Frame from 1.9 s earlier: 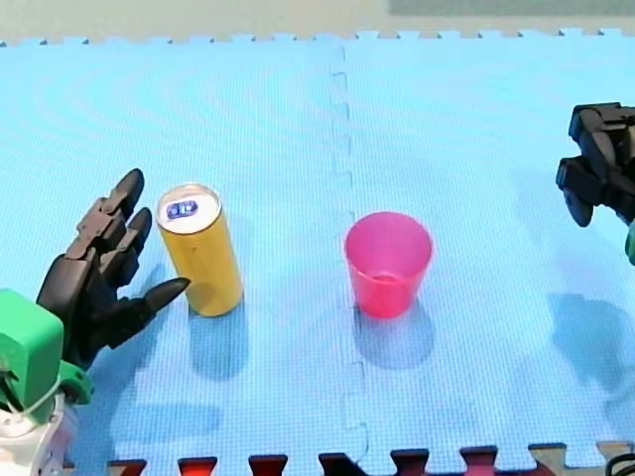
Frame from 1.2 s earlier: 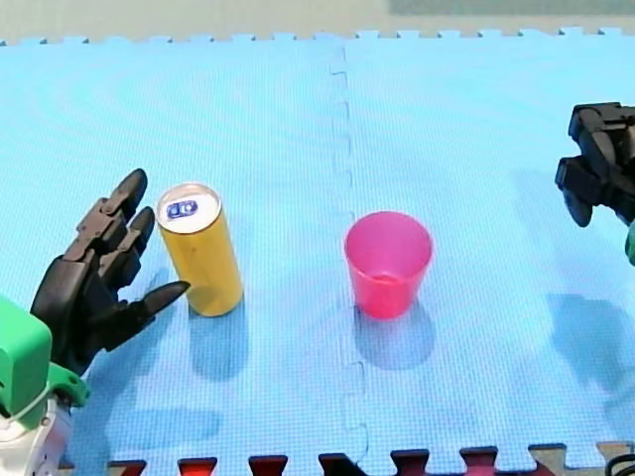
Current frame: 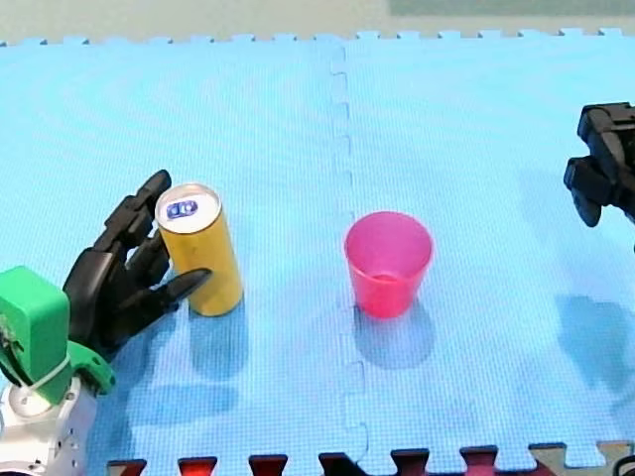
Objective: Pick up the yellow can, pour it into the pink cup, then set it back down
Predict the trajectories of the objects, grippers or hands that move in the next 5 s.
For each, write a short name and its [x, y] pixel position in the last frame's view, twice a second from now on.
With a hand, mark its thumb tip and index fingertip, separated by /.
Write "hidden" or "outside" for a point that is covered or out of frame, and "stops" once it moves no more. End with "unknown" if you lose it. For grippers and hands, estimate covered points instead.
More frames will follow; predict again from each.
yellow can: [200, 250] [203, 250] [209, 251] [215, 249] [222, 245] [211, 242] [195, 198] [193, 156] [212, 115] [249, 100] [273, 121]
left hand: [208, 272]/[166, 173] [219, 275]/[185, 171] [229, 274]/[206, 167] [238, 258]/[229, 178] [249, 254]/[230, 186] [235, 248]/[210, 182] [225, 215]/[200, 132] [234, 184]/[199, 86] [257, 152]/[222, 49] [291, 141]/[265, 36] [306, 165]/[292, 63]
right hand: [592, 224]/[599, 182] [592, 224]/[599, 183] [592, 225]/[599, 183] [592, 226]/[599, 184] [594, 225]/[600, 184] [593, 225]/[599, 183] [587, 227]/[595, 186] [582, 227]/[590, 187] [576, 229]/[585, 189] [570, 230]/[580, 189] [569, 227]/[579, 187]

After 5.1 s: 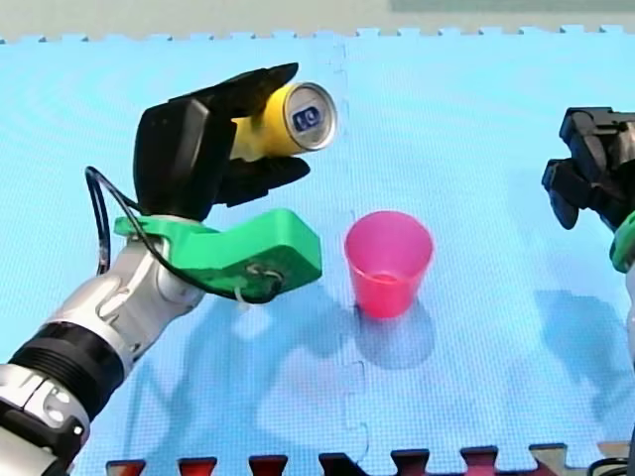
yellow can: [276, 124] [300, 144] [313, 153] [305, 155] [301, 155] [305, 157] [320, 157] [312, 153] [295, 148] stops
left hand: [308, 169]/[296, 66] [328, 192]/[329, 91] [336, 201]/[348, 103] [319, 200]/[349, 108] [313, 200]/[347, 112] [317, 202]/[354, 117] [331, 203]/[364, 123] [324, 201]/[360, 123] [312, 201]/[354, 128] [313, 200]/[359, 125] [317, 201]/[361, 124]

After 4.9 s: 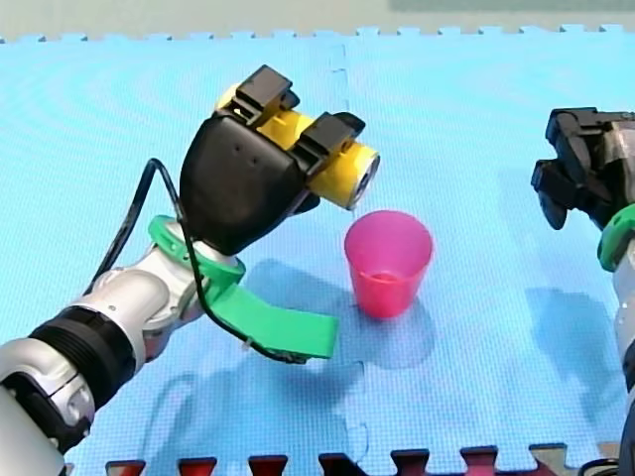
yellow can: [299, 147] [294, 146] [266, 158] [238, 169] [229, 192] [210, 203] [202, 202] [182, 222] [181, 237] [187, 247] [189, 246]
left hand: [317, 201]/[362, 125] [315, 199]/[357, 121] [292, 200]/[290, 101] [274, 203]/[246, 106] [266, 219]/[226, 128] [249, 223]/[200, 137] [239, 219]/[186, 134] [218, 237]/[165, 157] [216, 248]/[164, 177] [220, 254]/[170, 189] [219, 249]/[171, 189]
right hand: [557, 227]/[568, 186] [558, 228]/[569, 187] [565, 230]/[575, 189] [567, 230]/[577, 189] [569, 229]/[578, 189] [571, 227]/[581, 186] [575, 225]/[585, 184] [579, 226]/[589, 184] [586, 224]/[595, 182] [593, 222]/[601, 180] [594, 221]/[603, 179]

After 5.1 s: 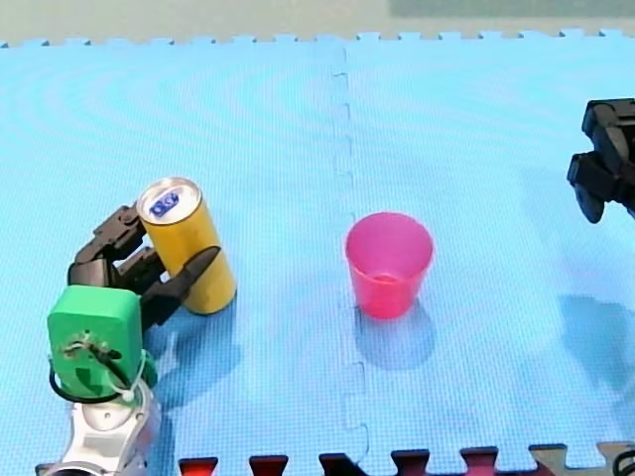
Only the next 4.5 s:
yellow can: [189, 246] [204, 246] [202, 239] stops
left hand: [218, 248]/[171, 188] [239, 259]/[195, 187] [243, 296]/[177, 196] [246, 300]/[165, 189] [237, 289]/[149, 191] [196, 275]/[97, 184] [173, 280]/[68, 191] [166, 285]/[71, 193] [159, 285]/[76, 196] [156, 279]/[77, 192]

